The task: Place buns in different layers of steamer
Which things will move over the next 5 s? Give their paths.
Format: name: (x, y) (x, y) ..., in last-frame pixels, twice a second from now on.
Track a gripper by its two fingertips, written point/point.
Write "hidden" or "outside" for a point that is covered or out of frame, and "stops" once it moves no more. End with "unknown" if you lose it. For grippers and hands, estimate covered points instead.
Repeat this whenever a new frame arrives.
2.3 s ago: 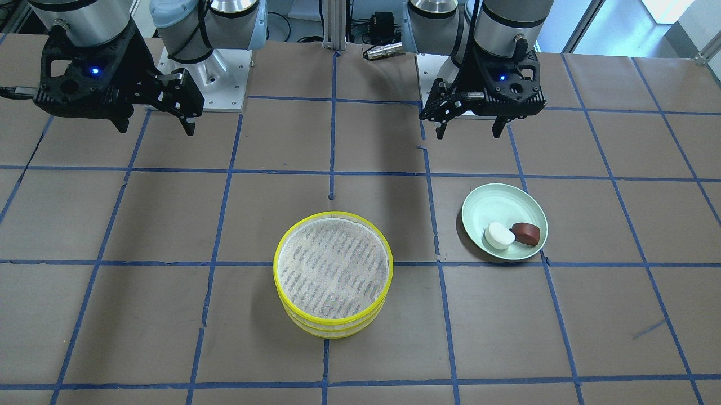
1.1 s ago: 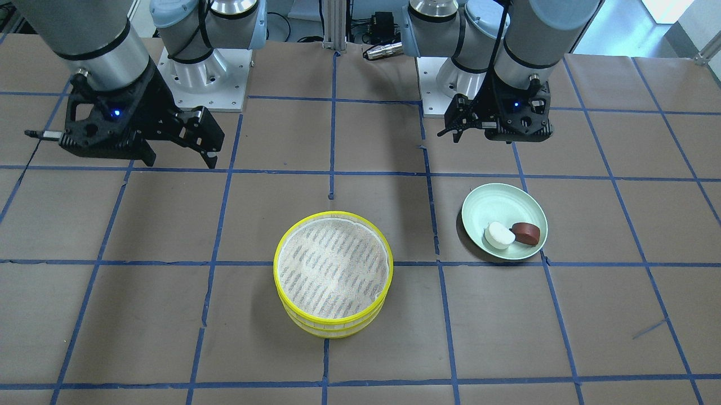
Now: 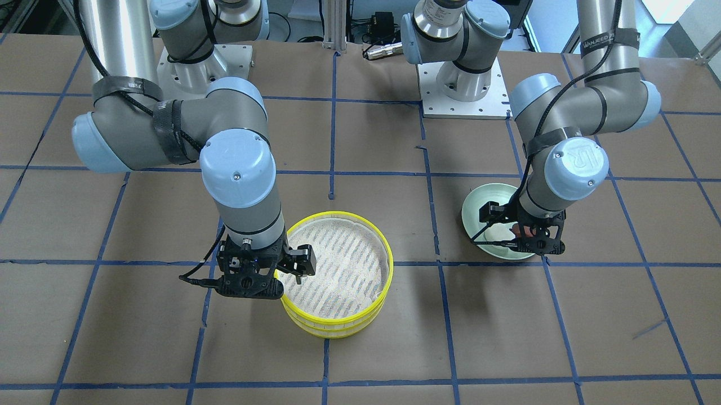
yellow-rimmed steamer layer: (333, 271) (332, 269) (331, 267) (319, 264) (245, 254) (171, 244) (155, 240) (148, 237) (165, 240) (185, 244) (229, 254)
white bun: (498, 235) hidden hidden hidden hidden hidden hidden (367, 275) (345, 278) (320, 283) hidden
robot's left gripper: (530, 224)/(489, 222) (526, 231)/(486, 226) (519, 231)/(481, 226) (514, 230)/(478, 225) (506, 232)/(490, 230) (508, 240)/(504, 240) (446, 247)/(442, 247) (371, 264)/(367, 263) (373, 269)/(354, 266) (437, 273)/(395, 264) (511, 245)/(470, 237)
robot's right gripper: (295, 277)/(247, 274) (294, 276)/(252, 273) (277, 272)/(269, 271) (267, 255)/(262, 255) (172, 248)/(167, 248) (98, 248)/(93, 248) (79, 241)/(73, 242) (78, 241)/(72, 241) (78, 241)/(72, 242) (93, 241)/(88, 241) (184, 249)/(179, 248)

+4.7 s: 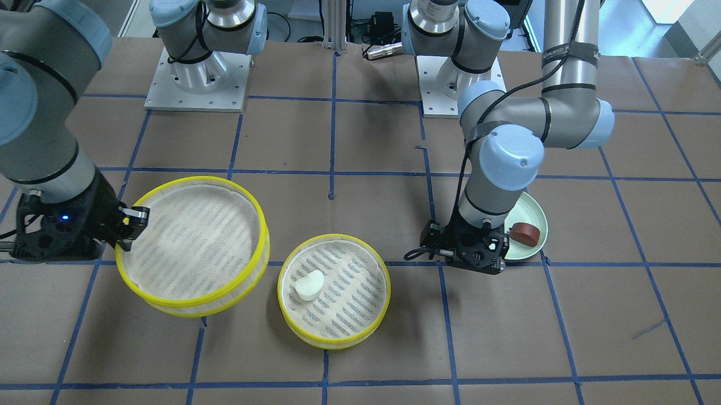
yellow-rimmed steamer layer: (194, 245) (255, 261) (316, 277) (334, 281) stops
brown bun: (525, 233) (525, 233) (525, 233) (525, 237) (525, 242) (525, 247) (487, 246) (444, 244) (393, 253) (352, 268) (331, 280)
robot's left gripper: (474, 265)/(432, 256) (527, 231)/(487, 225) (543, 223)/(504, 219) (531, 226)/(504, 224) (522, 228)/(517, 228) (526, 239)/(521, 238) (516, 237)/(511, 236) (467, 237)/(463, 237) (386, 241)/(382, 241) (363, 254)/(348, 255) (398, 248)/(349, 245)
robot's right gripper: (127, 244)/(122, 244) (228, 258)/(223, 257) (271, 269)/(267, 269) (274, 268)/(270, 267) (277, 266)/(273, 265) (277, 267)/(273, 266) (281, 266)/(267, 263) (251, 251)/(207, 246) (185, 169)/(133, 167) (195, 144)/(140, 144) (196, 144)/(138, 143)

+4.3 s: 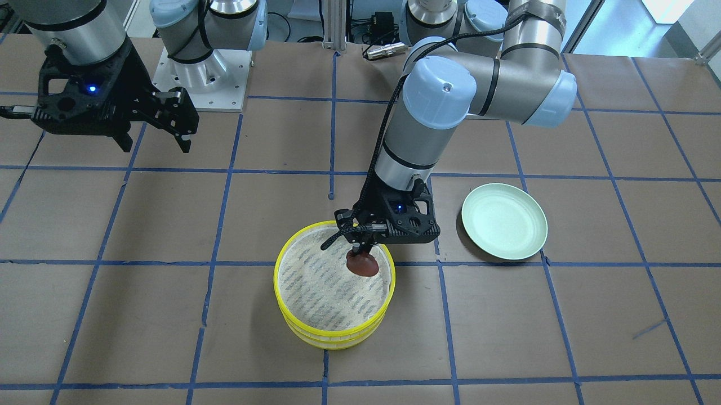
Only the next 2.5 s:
brown bun: (362, 263) (340, 275) (318, 286) (300, 296) stops
robot's left gripper: (362, 252)/(357, 252) (375, 252)/(340, 253) (451, 232)/(401, 225) (536, 154)/(484, 147) (535, 130)/(482, 125) (520, 129)/(469, 127)
robot's right gripper: (186, 148)/(132, 147) (196, 144)/(139, 143) stops

